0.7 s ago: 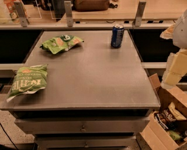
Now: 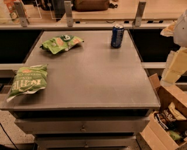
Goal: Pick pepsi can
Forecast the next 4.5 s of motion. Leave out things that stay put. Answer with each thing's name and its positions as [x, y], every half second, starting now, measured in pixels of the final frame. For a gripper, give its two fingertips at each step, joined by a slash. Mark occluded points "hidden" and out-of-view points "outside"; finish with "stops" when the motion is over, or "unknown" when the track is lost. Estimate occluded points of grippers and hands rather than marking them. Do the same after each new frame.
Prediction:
blue Pepsi can: [117, 36] [117, 36] [117, 36] [117, 36] [117, 36] [117, 36] [117, 36] [117, 36] [113, 36] [109, 37]
robot gripper: [165, 84]/[161, 33] [156, 70]/[157, 24] [147, 56]/[153, 14] [140, 45]/[150, 8] [133, 41]/[144, 10] [127, 41]/[136, 15] [122, 44]/[131, 20] [117, 46]/[127, 26] [112, 45]/[119, 30] [108, 44]/[113, 32]

